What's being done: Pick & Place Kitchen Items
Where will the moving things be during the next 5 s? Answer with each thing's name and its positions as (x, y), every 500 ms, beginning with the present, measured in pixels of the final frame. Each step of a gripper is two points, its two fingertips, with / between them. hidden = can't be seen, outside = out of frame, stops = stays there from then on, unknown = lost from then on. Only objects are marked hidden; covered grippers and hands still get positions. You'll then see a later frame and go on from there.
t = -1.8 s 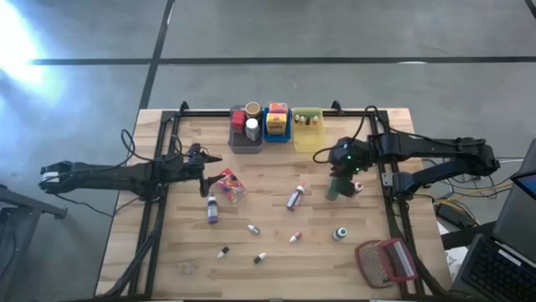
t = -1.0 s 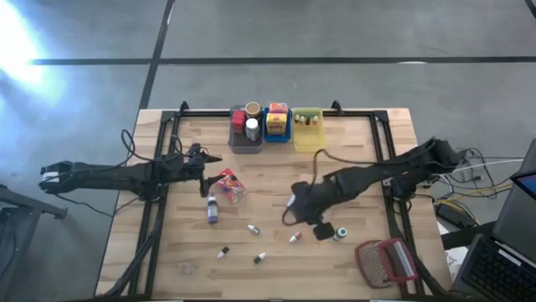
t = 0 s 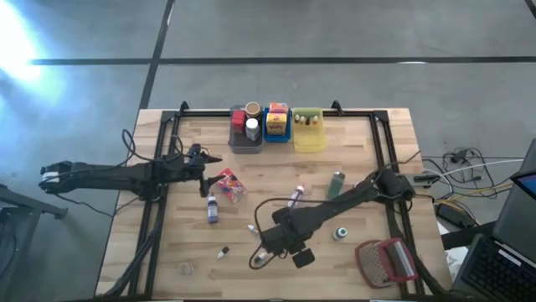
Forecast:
robot's right gripper: (291, 245)/(288, 239) (289, 243)/(286, 236) (292, 243)/(288, 236) (294, 243)/(291, 237) (295, 242)/(293, 237) (292, 245)/(290, 243) (269, 250)/(267, 247) (269, 242)/(267, 239) (270, 237)/(269, 234) (266, 242)/(265, 239) (266, 240)/(265, 237)

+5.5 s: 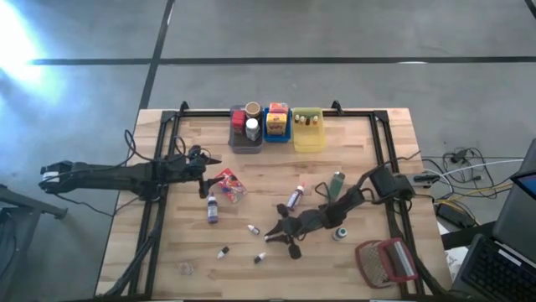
robot's right gripper: (265, 239)/(264, 237) (265, 240)/(264, 237) (265, 243)/(264, 238) (265, 244)/(263, 236) (263, 251)/(260, 243) (266, 262)/(264, 257) stops

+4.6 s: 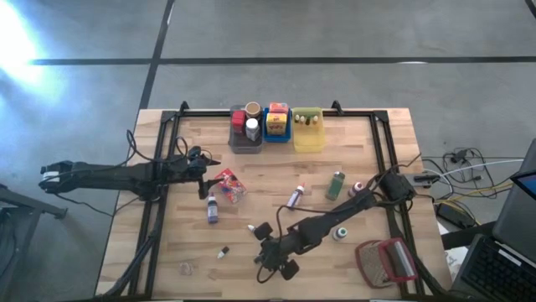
robot's right gripper: (263, 260)/(260, 255) (262, 263)/(258, 256) (262, 261)/(259, 256) (262, 260)/(260, 256) (260, 260)/(260, 258) (260, 261)/(259, 259) (254, 268)/(251, 259) (252, 268)/(250, 260) (251, 265)/(252, 256) (249, 273)/(250, 265) (254, 263)/(255, 257)

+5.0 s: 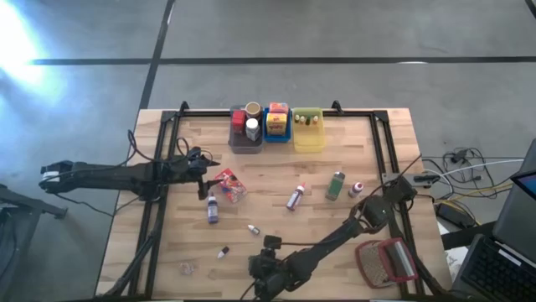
robot's right gripper: (254, 263)/(255, 257) (257, 262)/(259, 254) (258, 260)/(259, 257) (271, 245)/(271, 241) (304, 200)/(304, 197) (322, 196)/(320, 194) (325, 185)/(323, 183) (322, 171)/(321, 169) (332, 163)/(331, 162) stops

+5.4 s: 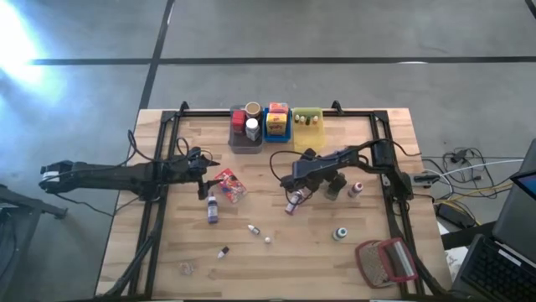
robot's right gripper: (333, 166)/(327, 161) (328, 168)/(323, 163) (312, 173)/(311, 168) (312, 178)/(312, 176) (342, 168)/(342, 168) (359, 163)/(359, 163) (357, 169)/(357, 169) (355, 175)/(355, 175) (354, 174)/(354, 174) (354, 170)/(354, 170) (360, 166)/(360, 166)

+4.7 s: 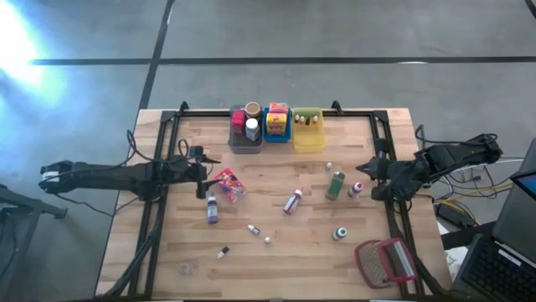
robot's left gripper: (221, 162)/(222, 177) (221, 162)/(222, 177) (226, 160)/(227, 176) (227, 155)/(227, 172) (234, 158)/(224, 177) (231, 167)/(218, 183) (230, 168)/(217, 183) (231, 169)/(217, 182) stops

